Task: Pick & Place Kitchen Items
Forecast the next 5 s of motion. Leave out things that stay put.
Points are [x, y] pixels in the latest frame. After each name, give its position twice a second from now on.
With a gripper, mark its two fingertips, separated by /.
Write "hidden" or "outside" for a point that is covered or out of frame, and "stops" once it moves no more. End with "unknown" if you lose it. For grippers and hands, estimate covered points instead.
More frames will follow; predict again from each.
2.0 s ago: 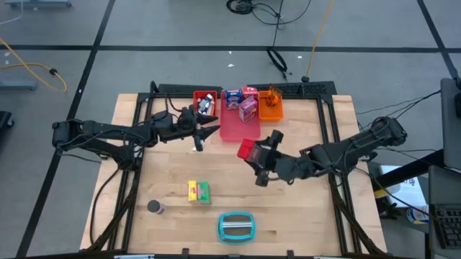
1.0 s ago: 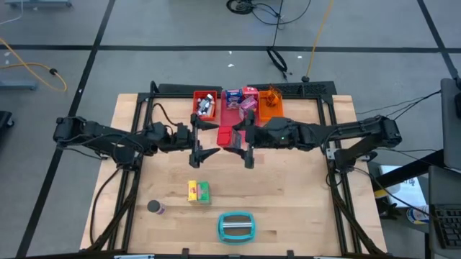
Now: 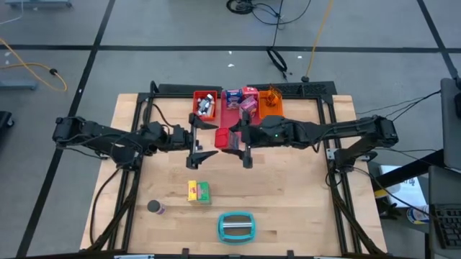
red-lidded clear container: [226, 140] [223, 141] [221, 141] [220, 140] [219, 139] [217, 138] [215, 133] [214, 128] [216, 127] [218, 127] [220, 127]
robot's left gripper: [219, 128]/[219, 151] [220, 127]/[220, 151] [222, 129]/[221, 153] [221, 133]/[221, 150] [221, 133]/[221, 150] [217, 129]/[217, 146] [214, 122]/[216, 138] [214, 117]/[215, 133] [216, 117]/[218, 133] [222, 122]/[223, 137] [220, 118]/[224, 132]
robot's right gripper: [222, 148]/[223, 131] [220, 148]/[221, 131] [216, 150]/[216, 133] [216, 148]/[217, 132] [217, 150]/[217, 132] [221, 149]/[222, 131] [223, 146]/[225, 129] [225, 141]/[227, 125] [225, 140]/[228, 124] [225, 139]/[228, 122] [229, 139]/[232, 123]

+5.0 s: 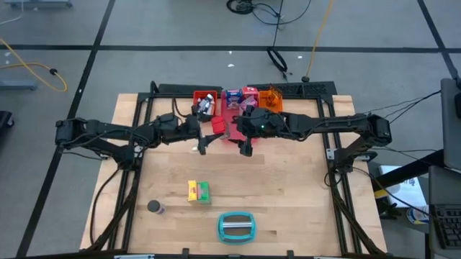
red-lidded clear container: [220, 127] [218, 116] [215, 113] [215, 113] [216, 114] [219, 114] [225, 115] [238, 109] [254, 103] [271, 99] [276, 99]
robot's left gripper: [220, 118]/[224, 132] [216, 108]/[222, 120] [213, 105]/[220, 116] [213, 105]/[221, 116] [215, 106]/[222, 117] [216, 107]/[223, 119] [214, 106]/[222, 120] [207, 110]/[215, 124] [207, 123]/[213, 138] stops
robot's right gripper: [229, 139]/[232, 123] [221, 132]/[227, 117] [213, 125]/[222, 112] [216, 121]/[221, 113] [214, 123]/[221, 112] [217, 122]/[222, 114] [226, 120]/[231, 113] [238, 114]/[244, 107] [253, 108]/[259, 102] [269, 104]/[275, 100] [271, 104]/[278, 102]

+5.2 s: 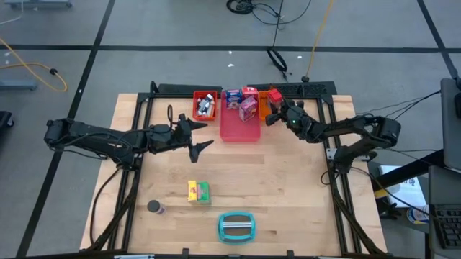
robot's left gripper: [208, 125]/[214, 140] [208, 125]/[214, 140] [208, 125]/[214, 141] [208, 125]/[214, 141] [208, 129]/[213, 144] [206, 162]/[204, 180] [194, 171]/[194, 188] [191, 172]/[193, 187] [191, 179]/[192, 188] [193, 186]/[193, 187] [194, 183]/[194, 183]
robot's right gripper: [271, 103]/[277, 100] [270, 102]/[276, 100] [266, 99]/[272, 98] [264, 100]/[273, 98] [260, 99]/[269, 95] [256, 106]/[265, 99] [253, 114]/[261, 106] stops

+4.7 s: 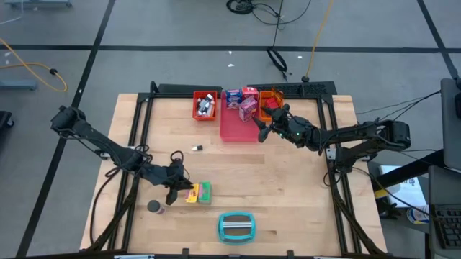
yellow box: [192, 193] [192, 183] [201, 153] [217, 130] [223, 120] [229, 109] stops
robot's left gripper: [194, 187]/[194, 187] [193, 175]/[193, 176] [201, 146]/[201, 146] [215, 123]/[215, 124] [223, 104]/[223, 104] [225, 99]/[225, 99] [223, 98]/[224, 98] [223, 98]/[226, 99] [226, 100]/[230, 103] [224, 129]/[225, 134] [215, 156]/[215, 161]

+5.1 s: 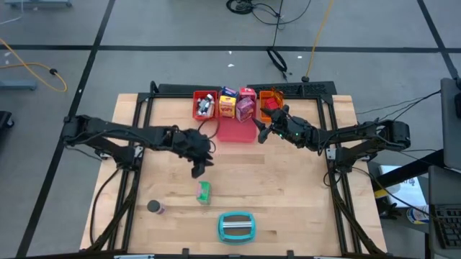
green-lidded clear container: [204, 193] [204, 193] [204, 193] [204, 193] [205, 195] [206, 197] [205, 198] [205, 199] [207, 195] [213, 168] [220, 142]
robot's left gripper: [212, 158]/[213, 164] [207, 165]/[208, 170] [203, 169]/[205, 174] [200, 173]/[201, 179] [202, 176]/[203, 181] [203, 179]/[203, 185] [204, 182]/[204, 188] [204, 186]/[204, 192] [204, 191]/[204, 191] [207, 182]/[207, 182] [211, 142]/[211, 143]

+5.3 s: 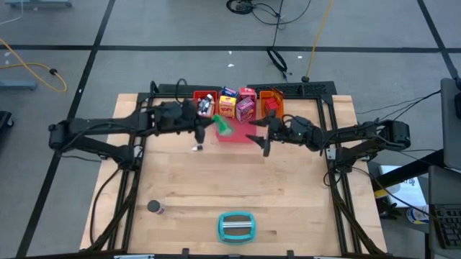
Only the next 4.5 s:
green-lidded clear container: [223, 126] [232, 113] [236, 112] [234, 112] [233, 111] [234, 113] [235, 113] [240, 116] [246, 119] [246, 119]
robot's left gripper: [214, 121]/[214, 121] [222, 108]/[222, 108] [225, 107]/[225, 107] [225, 107]/[225, 107] [226, 108]/[226, 108] [226, 110]/[226, 110] [216, 108]/[216, 108] [208, 111]/[209, 111] [211, 117]/[211, 117] [211, 121]/[211, 121]
robot's right gripper: [246, 134]/[249, 122] [246, 131]/[250, 119] [239, 129]/[244, 117] [238, 124]/[244, 112] [233, 117]/[239, 106] [235, 113]/[237, 110] [237, 114]/[239, 111] [242, 118]/[244, 116] [248, 121]/[250, 118] [247, 120]/[249, 118]

